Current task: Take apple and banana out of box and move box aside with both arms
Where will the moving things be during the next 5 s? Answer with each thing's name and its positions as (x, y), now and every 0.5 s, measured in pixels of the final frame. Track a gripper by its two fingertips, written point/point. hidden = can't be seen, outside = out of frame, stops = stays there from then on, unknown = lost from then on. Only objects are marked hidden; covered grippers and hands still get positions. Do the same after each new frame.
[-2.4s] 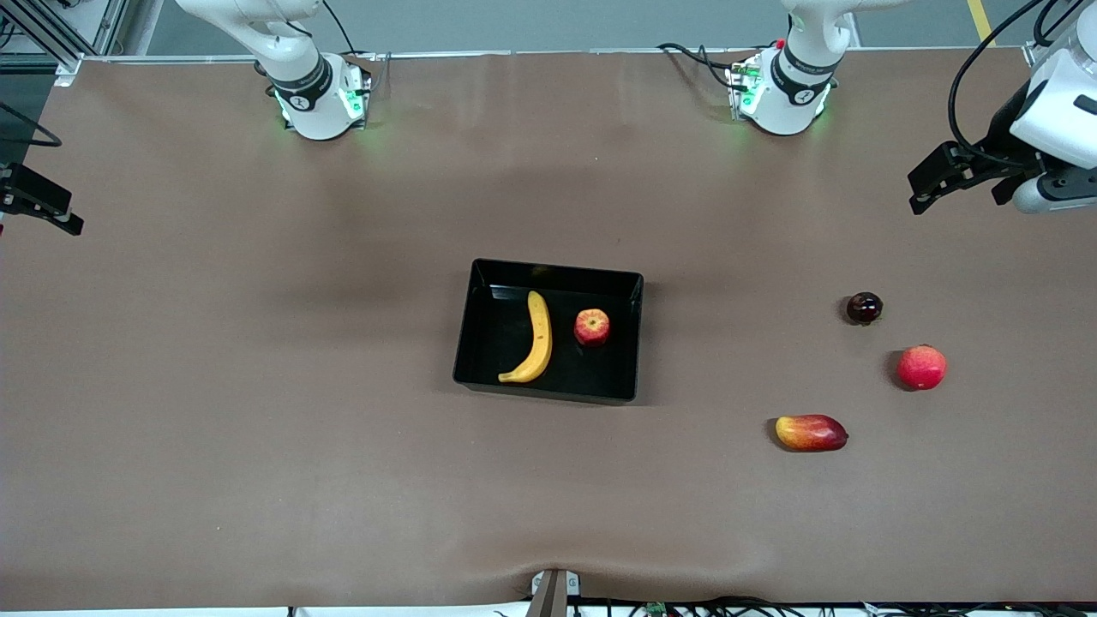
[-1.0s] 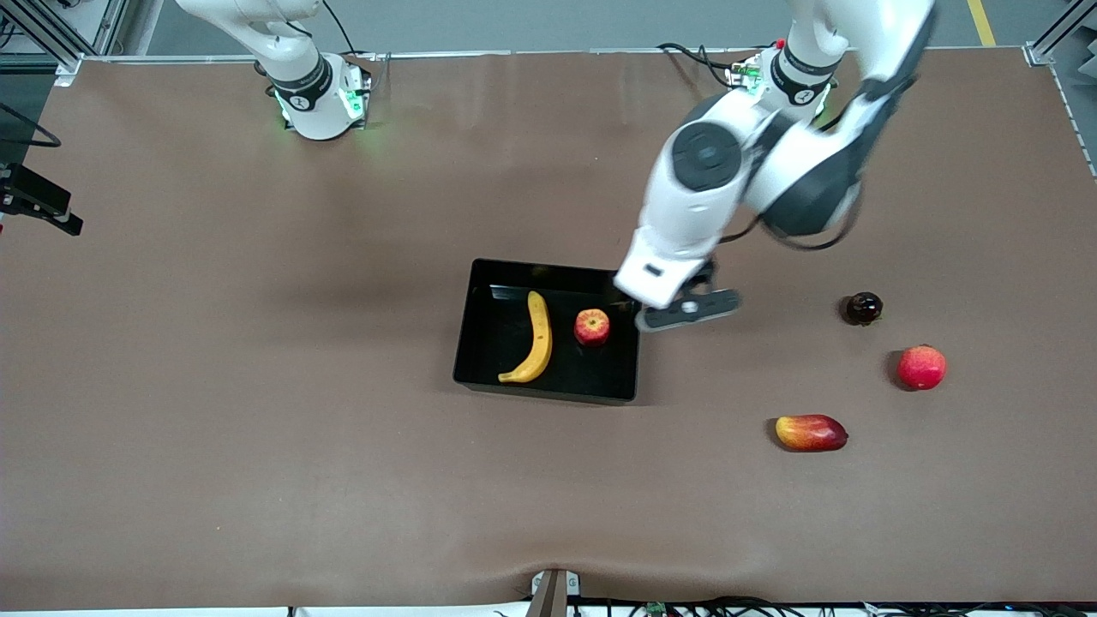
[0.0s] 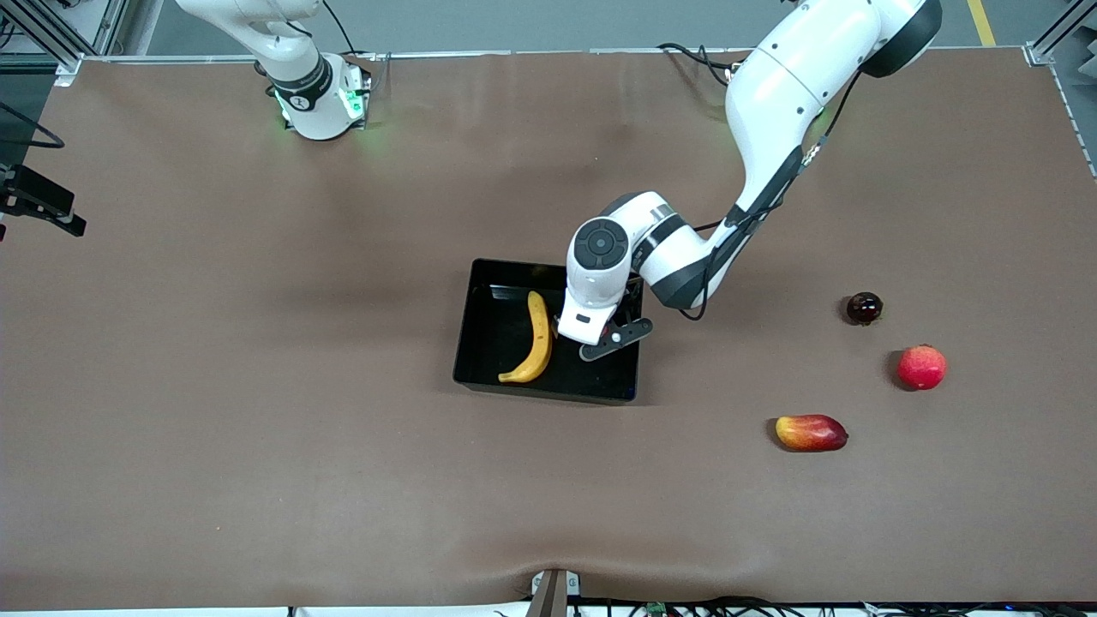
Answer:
red-yellow apple: hidden hidden (610, 348) (770, 350) (805, 350) (829, 357) (834, 367) stops
robot's left gripper: (568, 333)/(609, 315) (577, 337)/(606, 324) (594, 349)/(628, 335) (752, 353)/(793, 342) (804, 356)/(839, 345) (816, 366)/(848, 356) (820, 385)/(868, 371) (741, 361)/(797, 351) (604, 325)/(657, 324) (536, 329)/(586, 334) (513, 329)/(558, 334)
robot's right gripper: (1, 235)/(80, 230) (2, 235)/(80, 230) (2, 235)/(81, 230) (3, 235)/(81, 230) (3, 235)/(82, 230) (4, 235)/(82, 231) (19, 244)/(94, 239) (47, 261)/(116, 257) (65, 280)/(129, 278) (81, 318)/(138, 320) (86, 321)/(141, 323)

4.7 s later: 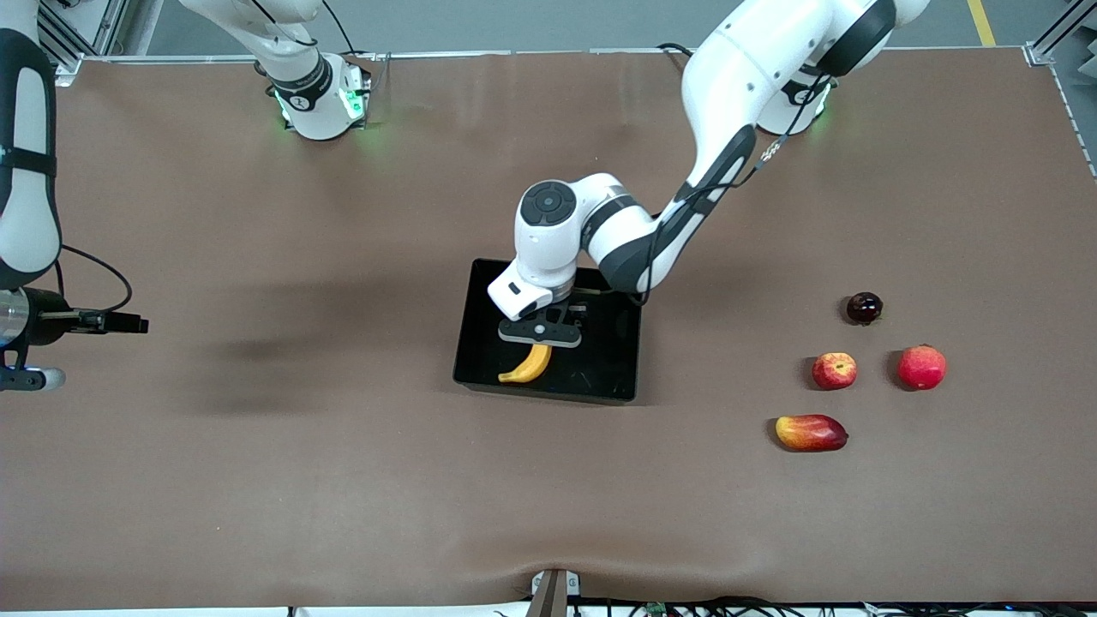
yellow banana: (537, 341) (533, 340) (526, 339) (524, 345) (601, 367) (782, 409) (897, 434) (914, 435) (897, 430) stops
black box: (550, 329) (550, 329) (550, 329) (550, 329) (550, 329) (550, 329) (550, 329) (539, 330) (481, 323) (393, 302) (346, 300)
robot's left gripper: (518, 331)/(565, 336) (515, 328)/(558, 333) (527, 331)/(544, 333) (524, 335)/(542, 337) (599, 351)/(621, 349) (790, 415)/(810, 407) (881, 417)/(898, 406) (900, 423)/(916, 414) (882, 419)/(898, 411) (889, 436)/(936, 419) (934, 412)/(996, 393)
robot's right gripper: (80, 323)/(136, 325) (113, 318)/(162, 321) (156, 308)/(200, 316) (237, 301)/(283, 310) (340, 323)/(386, 333) (424, 334)/(469, 342) (438, 340)/(475, 345) (452, 343)/(456, 343) (391, 337)/(394, 338) (263, 318)/(266, 319) (167, 312)/(170, 312)

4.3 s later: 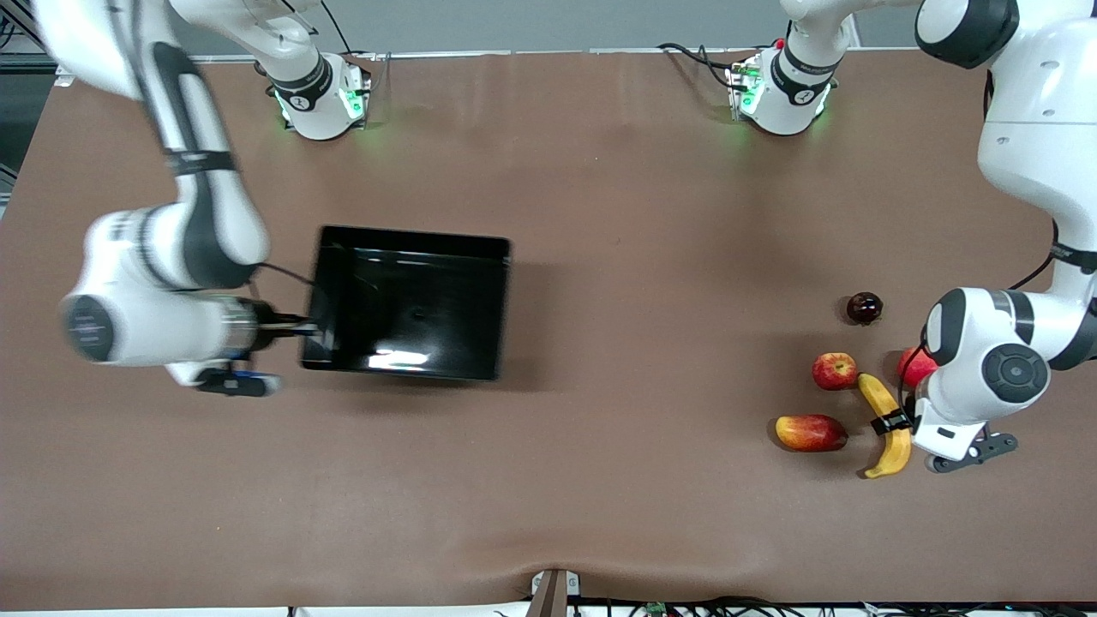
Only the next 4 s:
black box: (408, 303) (361, 301) (314, 298) (267, 295) stops
robot's left gripper: (884, 428)/(919, 415) (915, 429)/(973, 411) (941, 346)/(1011, 326) (907, 266)/(982, 250) (916, 216)/(991, 204) (909, 209)/(983, 197) stops
robot's right gripper: (310, 322)/(312, 323) (194, 312)/(196, 312) (178, 314)/(180, 314) (169, 308)/(181, 307) (94, 309)/(137, 302) (23, 322)/(77, 311) outside/(29, 306) (6, 278)/(85, 264) (38, 259)/(115, 246)

